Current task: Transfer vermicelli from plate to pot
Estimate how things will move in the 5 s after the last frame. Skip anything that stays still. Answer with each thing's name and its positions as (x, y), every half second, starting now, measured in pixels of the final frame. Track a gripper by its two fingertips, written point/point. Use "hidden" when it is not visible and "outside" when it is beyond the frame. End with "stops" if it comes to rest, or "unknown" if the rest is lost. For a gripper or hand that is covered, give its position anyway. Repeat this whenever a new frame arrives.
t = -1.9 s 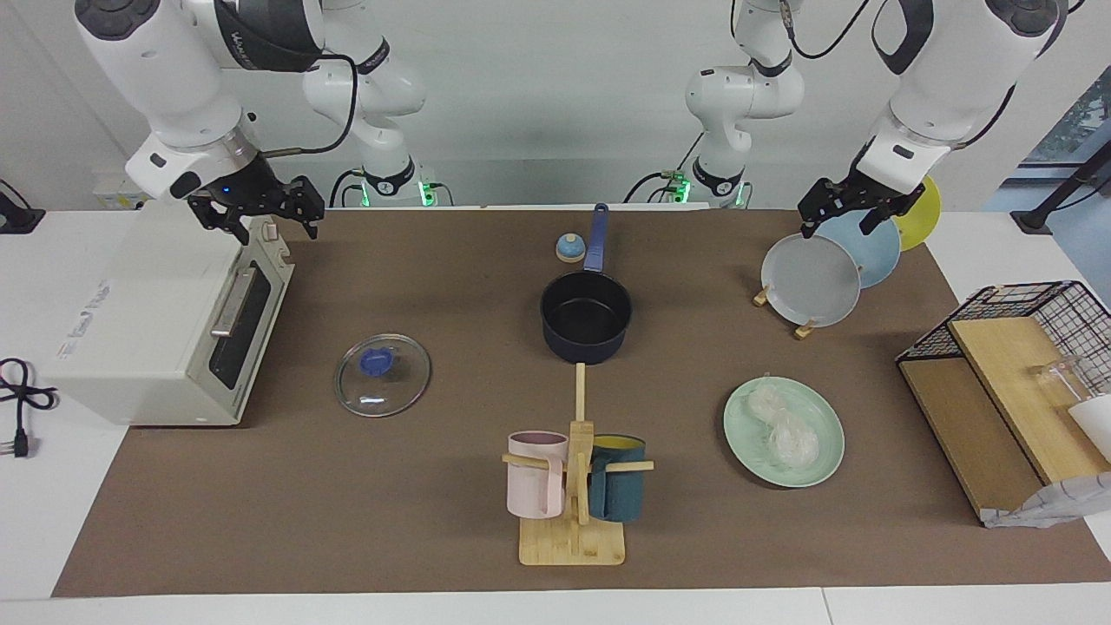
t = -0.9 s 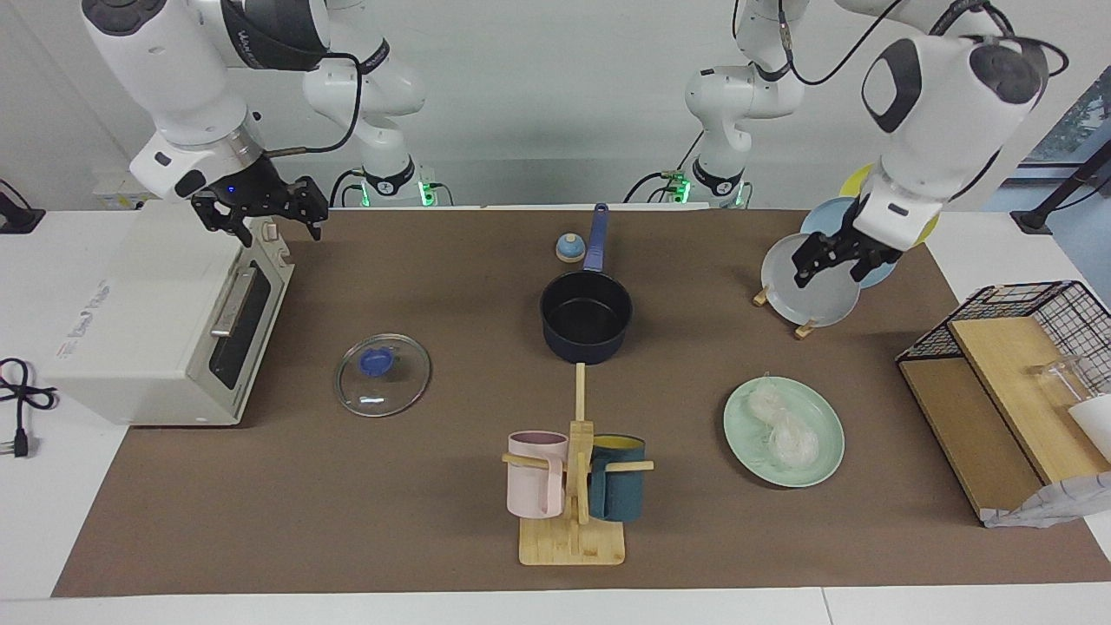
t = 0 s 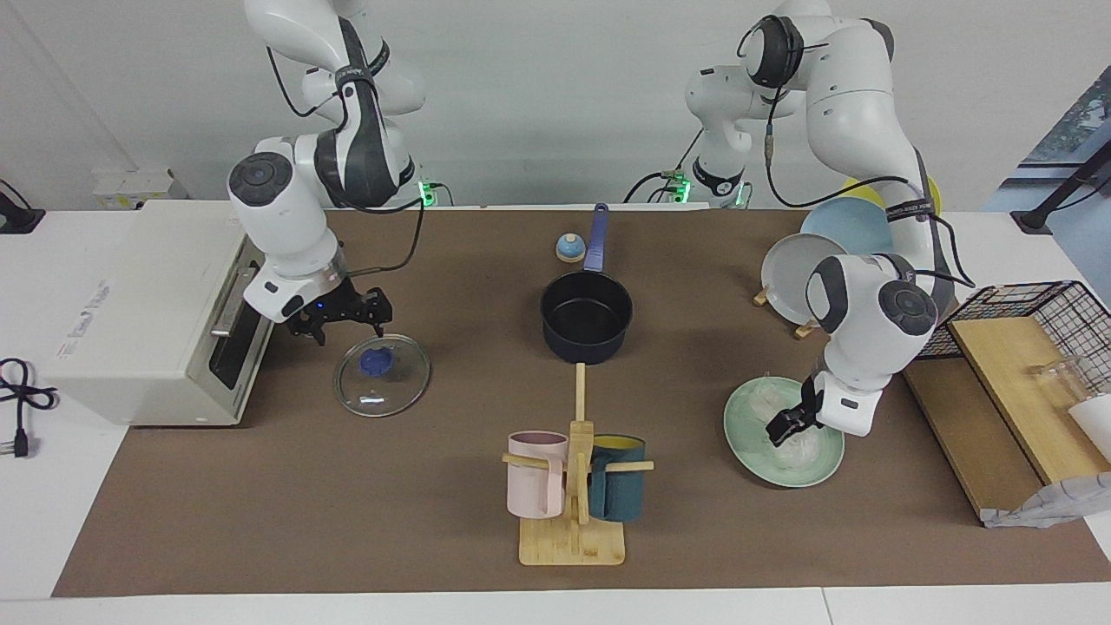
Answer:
white vermicelli bundle: (783, 427) (783, 427) (739, 341) (661, 257) (601, 277) (585, 297) (585, 308) (590, 318) stops
glass lid with blue knob: (384, 375) (384, 375) (384, 375) (384, 375) (384, 375) (384, 375) (382, 371) (398, 354) (480, 319) (556, 297) (587, 304)
robot's left gripper: (778, 444)/(818, 426) (785, 445)/(798, 439) (785, 395)/(794, 392) (659, 260)/(668, 257) (588, 281)/(597, 278) (586, 306)/(594, 303) (586, 324)/(593, 322) (637, 310)/(671, 298) (778, 258)/(831, 249) (793, 263)/(848, 260) (792, 256)/(846, 252)
robot's right gripper: (326, 341)/(379, 334) (365, 360)/(414, 353) (360, 363)/(409, 353) (353, 366)/(401, 354) (355, 367)/(401, 354) (361, 367)/(394, 358) (359, 364)/(393, 354) (364, 345)/(400, 333) (463, 303)/(500, 296) (540, 280)/(576, 276) (572, 291)/(604, 288)

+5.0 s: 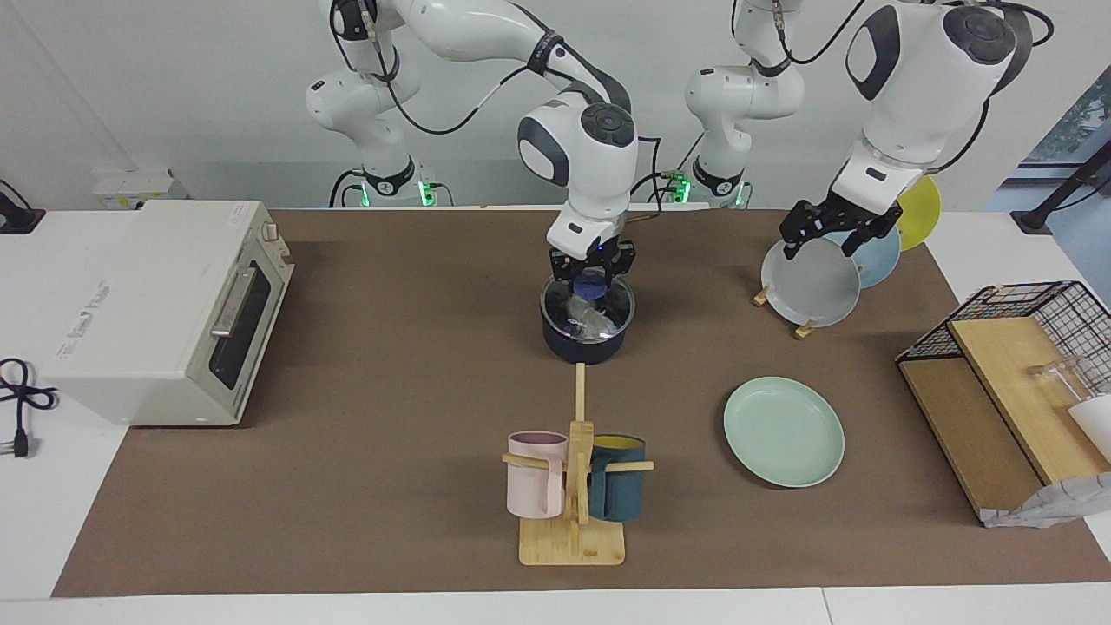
robot's left gripper: (792, 256)/(846, 252) (799, 240)/(854, 235) (807, 237)/(862, 232) stops
robot's right gripper: (572, 291)/(604, 288) (575, 292)/(607, 288) (574, 291)/(607, 288) (570, 293)/(602, 290) (566, 292)/(605, 289) (517, 306)/(569, 305) (344, 265)/(407, 264) (277, 262)/(339, 260) (270, 247)/(330, 245) (260, 253)/(320, 251) (249, 254)/(310, 253)

